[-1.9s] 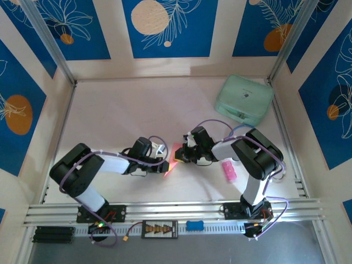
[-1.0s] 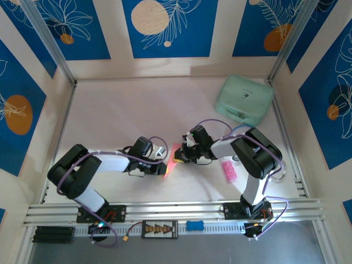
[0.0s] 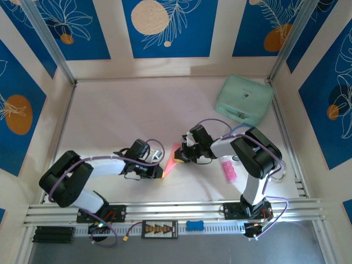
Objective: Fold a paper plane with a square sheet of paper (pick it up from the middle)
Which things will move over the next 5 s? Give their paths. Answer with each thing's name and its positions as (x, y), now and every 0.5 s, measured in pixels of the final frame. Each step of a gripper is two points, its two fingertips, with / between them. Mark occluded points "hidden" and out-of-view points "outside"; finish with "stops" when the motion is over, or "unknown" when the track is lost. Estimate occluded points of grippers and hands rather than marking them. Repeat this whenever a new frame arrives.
robot's left gripper: (163, 176)/(163, 176) (163, 177)/(163, 177) (161, 176)/(161, 176) (171, 162)/(171, 162) (174, 165)/(174, 165) (168, 170)/(169, 170) (173, 165)/(174, 165) (168, 173)/(169, 173) (159, 179)/(159, 179) (170, 162)/(171, 162) (173, 163)/(173, 163)

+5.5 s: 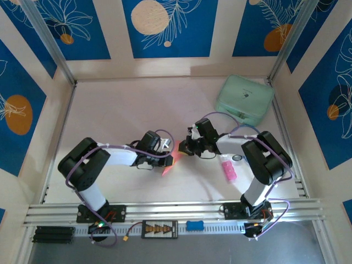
robot's right gripper: (178, 150)/(179, 151) (178, 154)/(179, 154) (190, 140)/(190, 141) (182, 139)/(183, 139) (176, 153)/(176, 153) (176, 157)/(177, 157) (176, 161)/(176, 161) (174, 159)/(175, 159) (179, 156)/(179, 156) (180, 147)/(181, 147) (188, 147)/(188, 148)

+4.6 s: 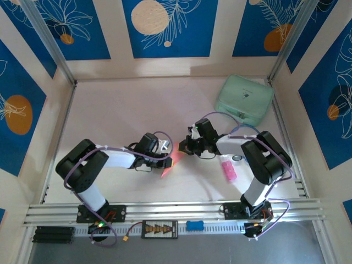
pink folded paper plane: (175, 155) (175, 155) (175, 155) (175, 156) (174, 156) (175, 157) (176, 157) (176, 157) (173, 154) (164, 150) (162, 150)
robot's left gripper: (172, 165)/(172, 165) (172, 165)/(172, 165) (172, 164)/(172, 164) (169, 162)/(171, 161) (159, 161)/(164, 161) (165, 165)/(169, 165) (166, 167)/(169, 166) (169, 167)/(172, 166) (170, 164)/(171, 164) (157, 159)/(159, 159) (155, 161)/(158, 162)
robot's right gripper: (179, 149)/(179, 149) (190, 145)/(190, 146) (180, 154)/(181, 155) (179, 159)/(180, 160) (179, 158)/(180, 159) (177, 161)/(178, 162) (176, 166)/(177, 166) (176, 166)/(176, 166) (176, 166)/(177, 167) (180, 163)/(180, 164) (180, 164)/(181, 164)

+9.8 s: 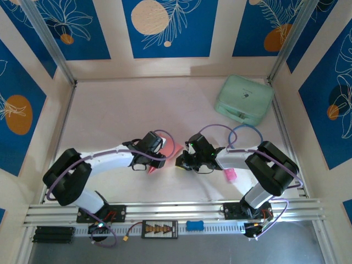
robot's left gripper: (155, 159)/(162, 161) (156, 159)/(162, 162) (158, 158)/(160, 159) (163, 157)/(164, 157) (155, 151)/(163, 152) (150, 155)/(160, 154) (157, 155)/(160, 155) (161, 155)/(164, 154) (159, 156)/(163, 155) (159, 157)/(160, 157) (159, 157)/(159, 157)
robot's right gripper: (176, 164)/(177, 165) (176, 164)/(177, 165) (176, 164)/(177, 165) (176, 161)/(178, 162) (173, 155)/(179, 158) (169, 151)/(175, 155) (169, 152)/(172, 154) (169, 153)/(170, 154) (170, 154)/(172, 155) (171, 155)/(174, 157) (170, 159)/(173, 161)

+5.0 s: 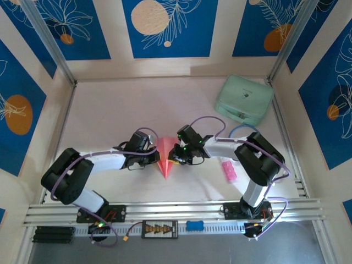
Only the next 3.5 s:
robot's left gripper: (159, 157)/(159, 157) (161, 159)/(162, 159) (163, 157)/(163, 157) (161, 156)/(161, 156) (158, 156)/(162, 155) (145, 143)/(153, 142) (100, 131)/(120, 129) (101, 129)/(120, 129)
robot's right gripper: (170, 159)/(173, 161) (169, 161)/(170, 162) (168, 161)/(168, 162) (170, 158)/(173, 159) (172, 156)/(177, 158) (188, 140)/(197, 143) (220, 133)/(234, 132) (221, 127)/(234, 124)

